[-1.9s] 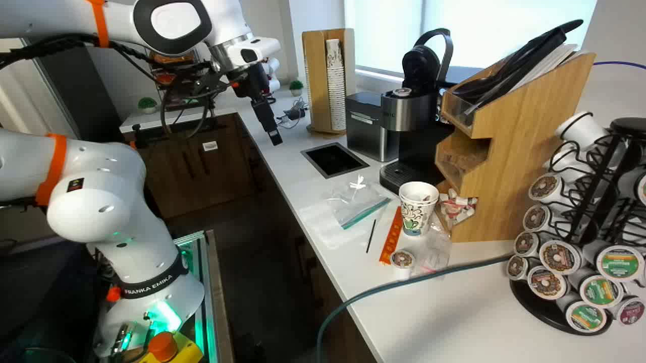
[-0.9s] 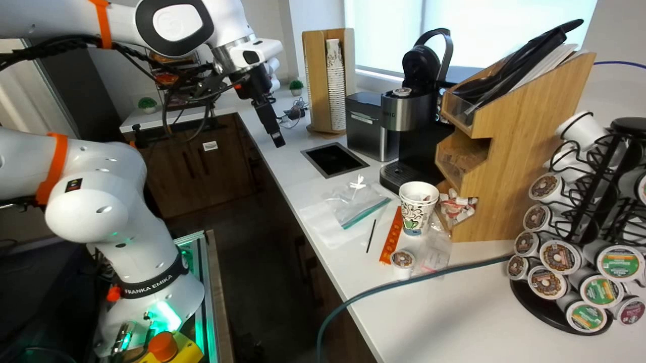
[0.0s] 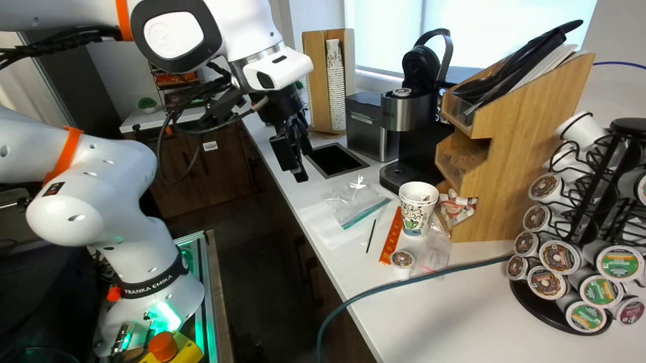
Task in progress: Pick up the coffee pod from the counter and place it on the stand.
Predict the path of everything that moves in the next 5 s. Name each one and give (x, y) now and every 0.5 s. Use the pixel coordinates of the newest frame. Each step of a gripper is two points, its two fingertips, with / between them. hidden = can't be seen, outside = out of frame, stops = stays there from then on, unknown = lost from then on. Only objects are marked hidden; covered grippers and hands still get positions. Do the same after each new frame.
gripper: (304, 181)/(309, 157) (318, 220)/(327, 190) (344, 248)/(354, 217) (371, 263)/(379, 230) (384, 268)/(390, 235) (391, 276)/(396, 243) (400, 277)/(404, 245) (403, 275)/(406, 245) (403, 270)/(405, 246) (405, 273)/(405, 248) (406, 271)/(406, 252)

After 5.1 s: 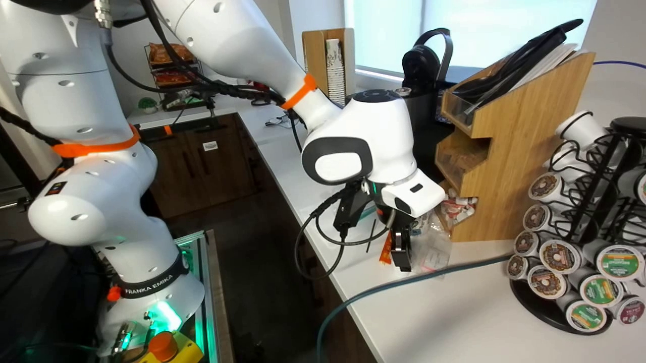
white coffee pod with brown lid: (403, 263) (403, 262) (410, 244) (436, 180) (434, 154) (480, 165) (511, 168) (518, 160) (524, 150) (530, 141) (537, 135)
gripper: (406, 270)/(406, 251) (406, 267)/(406, 250) (414, 251)/(413, 233) (439, 183)/(435, 163) (436, 160)/(433, 138) (477, 143)/(468, 126) (524, 176)/(512, 155) (518, 156)/(505, 138) (526, 133)/(511, 117) (530, 132)/(515, 116) (540, 136)/(526, 119)

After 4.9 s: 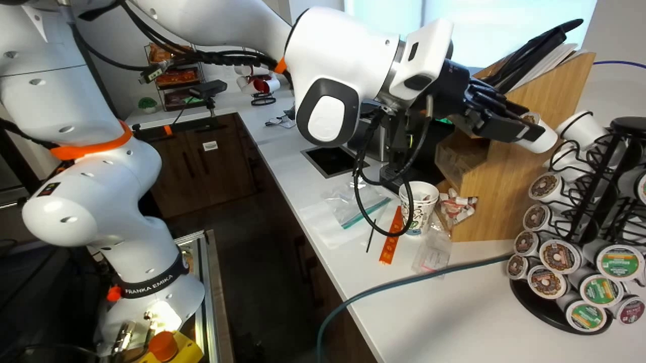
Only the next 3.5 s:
white coffee pod with brown lid: (535, 133) (549, 143) (555, 146) (556, 147) (565, 154) (569, 157) (565, 154) (562, 151)
gripper: (537, 133)/(523, 117) (549, 146)/(536, 127) (556, 148)/(543, 128) (557, 148)/(544, 129) (570, 160)/(555, 141) (570, 164)/(547, 140) (549, 153)/(522, 128) (493, 155)/(468, 129)

